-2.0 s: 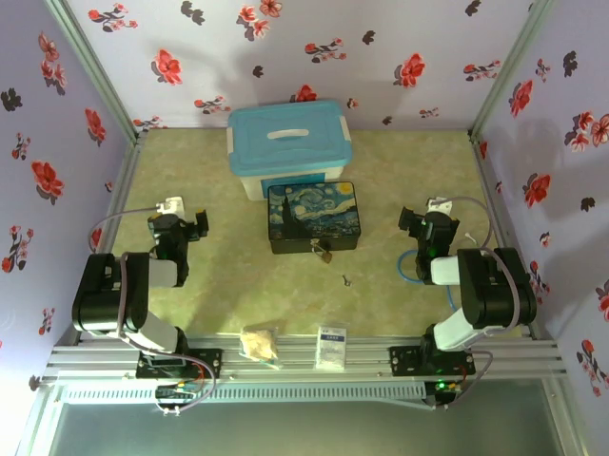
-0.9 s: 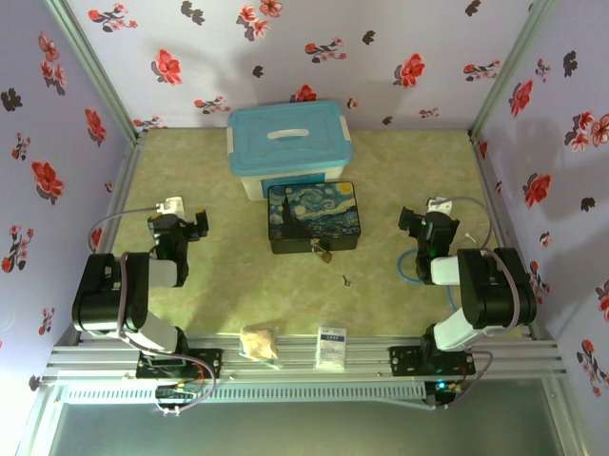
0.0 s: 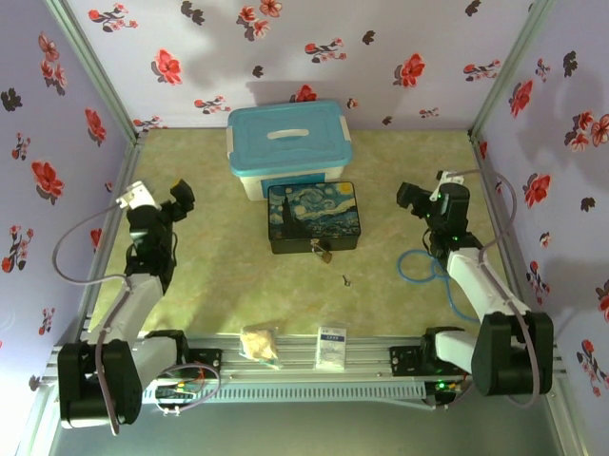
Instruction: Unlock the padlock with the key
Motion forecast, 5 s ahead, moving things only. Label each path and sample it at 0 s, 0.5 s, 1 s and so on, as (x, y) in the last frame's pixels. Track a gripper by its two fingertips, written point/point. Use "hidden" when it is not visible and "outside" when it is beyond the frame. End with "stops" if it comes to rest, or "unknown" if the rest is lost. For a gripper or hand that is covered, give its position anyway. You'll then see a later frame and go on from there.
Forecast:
small metal key: (346, 280) (346, 280) (346, 280) (346, 280) (338, 274) (331, 268) (323, 262) (314, 242) (317, 237) (322, 222) (326, 206)
robot's left gripper: (147, 198)/(178, 182) (222, 220)/(247, 209) (272, 238)/(299, 231) (284, 233)/(312, 227) (280, 235)/(307, 230) (274, 236)/(302, 230) (271, 235)/(292, 226) (301, 233)/(311, 225) (314, 228)/(315, 226) (316, 220)/(316, 220) (313, 209)/(313, 209)
robot's right gripper: (408, 186)/(439, 196) (362, 236)/(388, 238) (349, 278)/(366, 278) (346, 283)/(356, 282) (347, 283)/(353, 282) (342, 278)/(342, 278) (330, 265)/(330, 265) (320, 239)/(320, 239) (321, 237)/(321, 237) (338, 214)/(354, 215) (326, 209)/(327, 205)

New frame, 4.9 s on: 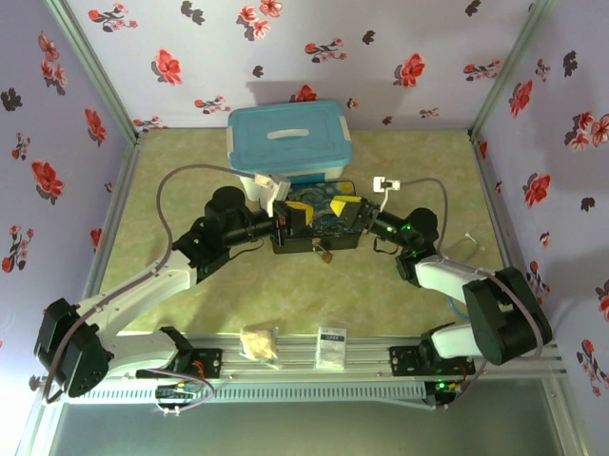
small metal key: (329, 203) (313, 218) (315, 206) (310, 202) (307, 200) (308, 201) (317, 207) (344, 233) (362, 248) (364, 250) (358, 254)
robot's left gripper: (313, 210)/(313, 210) (317, 203)/(317, 203) (315, 193)/(315, 193) (312, 188)/(312, 188) (312, 189)/(312, 189) (310, 189)/(310, 189) (280, 199)/(304, 200) (297, 258)/(323, 255) (307, 262)/(327, 254) (316, 258)/(331, 252) (329, 254)/(332, 252)
robot's right gripper: (332, 203)/(334, 200) (318, 218)/(317, 213) (320, 209)/(320, 204) (315, 205)/(315, 200) (311, 201)/(311, 199) (311, 199)/(311, 199) (320, 208)/(320, 208) (353, 237)/(353, 237) (366, 248)/(366, 248) (369, 253)/(369, 253) (361, 263)/(361, 263)

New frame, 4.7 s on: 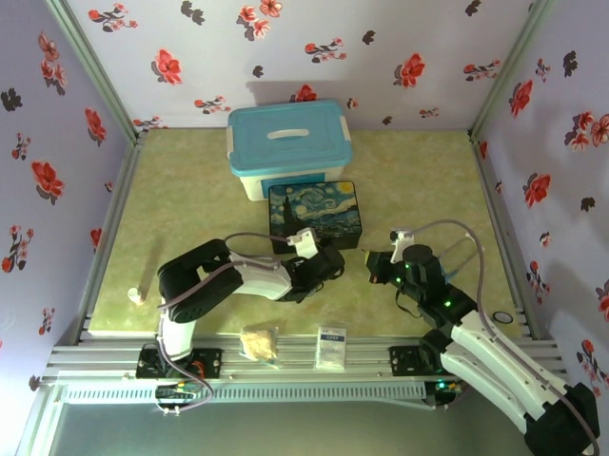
small metal key: (364, 251) (353, 256) (342, 262) (337, 255) (336, 254) (336, 251) (336, 249) (335, 247) (338, 246) (338, 243) (338, 240)
brass padlock: hidden hidden (319, 253) (321, 244) (321, 241) (322, 238) (323, 236) (324, 234) (325, 234) stops
robot's left gripper: (320, 255)/(331, 251) (328, 257)/(331, 256) (322, 258)/(325, 257) (327, 248)/(329, 247) (324, 245)/(326, 244) (325, 241)/(327, 240) (326, 238)/(328, 237) (328, 236)/(329, 235) (329, 235)/(331, 233) stops
robot's right gripper: (369, 253)/(369, 253) (352, 265)/(352, 265) (346, 267)/(346, 267) (342, 256)/(342, 256) (341, 255)/(341, 255) (341, 252)/(341, 252) (340, 252)/(340, 252) (341, 250)/(341, 250) (343, 248)/(343, 248) (343, 244)/(343, 244) (343, 243)/(343, 243)

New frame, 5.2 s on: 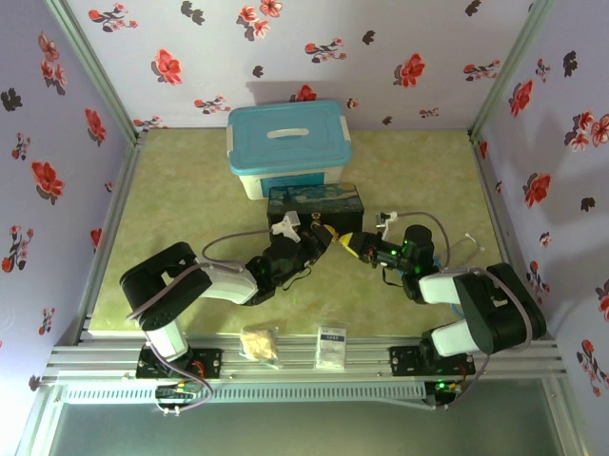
small metal key: (338, 238) (339, 236) (342, 235) (343, 236) (340, 235) (335, 242) (332, 248) (330, 250) (328, 252) stops
brass padlock: (328, 232) (330, 230) (331, 229) (331, 229) (330, 228) (326, 234) (323, 239) (321, 241) stops
robot's left gripper: (332, 232)/(333, 230) (335, 228)/(336, 227) (334, 228)/(335, 226) (334, 227)/(335, 225) (334, 226)/(335, 224) (330, 231)/(331, 230) (325, 240)/(327, 239) (322, 245)/(324, 243) stops
robot's right gripper: (343, 239)/(343, 239) (341, 234)/(341, 234) (346, 237)/(347, 239) (348, 243)/(348, 244) (342, 239)/(342, 239) (351, 251)/(352, 251) (348, 266)/(357, 260) (335, 268)/(342, 260) (331, 256)/(335, 251) (330, 253)/(331, 252) (328, 255)/(328, 254)

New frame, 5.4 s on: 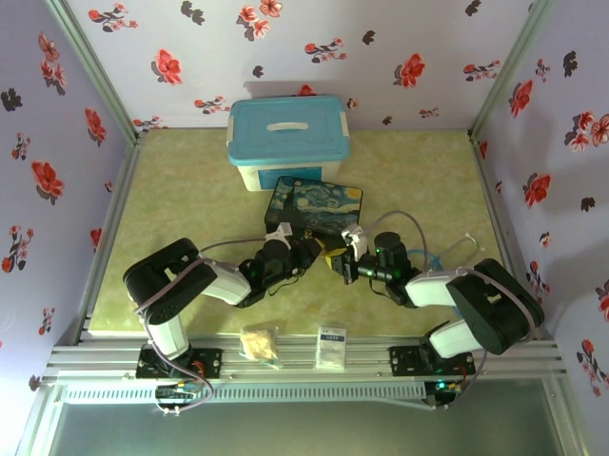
small metal key: (324, 252) (323, 255) (322, 257) (317, 262) (312, 268) hidden hidden hidden hidden (291, 274) (290, 273)
brass padlock: (318, 243) (317, 246) (316, 249) (313, 253) (309, 256) hidden hidden hidden hidden (297, 264) (296, 263)
robot's left gripper: (322, 247)/(324, 245) (321, 250)/(323, 246) (319, 252)/(323, 248) (319, 255)/(321, 253) (311, 257)/(315, 256) (298, 261)/(306, 260) (288, 269)/(298, 269) (289, 268)/(303, 269) (267, 252)/(298, 249) (258, 251)/(283, 244) (258, 256)/(282, 248)
robot's right gripper: (328, 256)/(328, 255) (327, 259)/(327, 259) (324, 262)/(324, 262) (323, 268)/(325, 266) (325, 260)/(331, 256) (329, 255)/(335, 252) (330, 254)/(336, 250) (329, 254)/(337, 250) (327, 247)/(342, 244) (306, 262)/(321, 263) (297, 261)/(309, 261)

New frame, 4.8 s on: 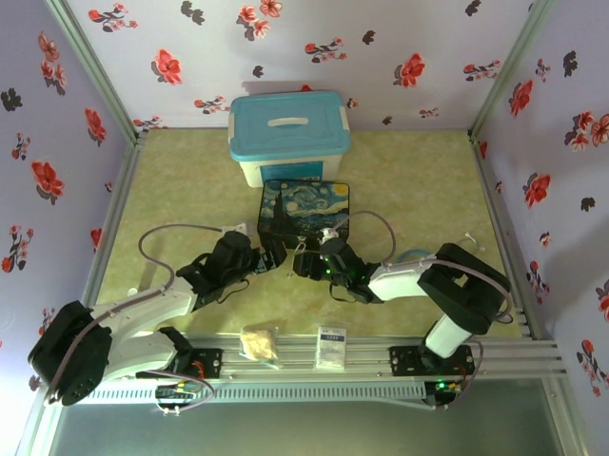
small metal key: (290, 274) (289, 273) (287, 272) (285, 271) (283, 270) (282, 262) (281, 248) hidden hidden hidden hidden
brass padlock: (297, 263) (296, 263) (295, 262) (293, 261) (292, 261) (292, 255) (292, 245) (292, 245) (292, 245) (297, 245) (306, 246)
robot's left gripper: (258, 256)/(282, 248) (258, 256)/(282, 248) (258, 256)/(282, 248) (258, 257)/(282, 248) (259, 253)/(284, 244) (253, 221)/(281, 215) (255, 213)/(278, 212) (259, 243)/(268, 243) (271, 254)/(276, 253) (287, 248)/(292, 247) (299, 245)/(305, 245)
robot's right gripper: (296, 260)/(310, 260) (292, 263)/(304, 263) (289, 260)/(301, 260) (290, 258)/(297, 258) (293, 257)/(295, 258) (295, 255)/(295, 255) (312, 261)/(313, 262) (323, 254)/(333, 255) (319, 251)/(329, 252) (321, 250)/(332, 252) (331, 251)/(342, 253)

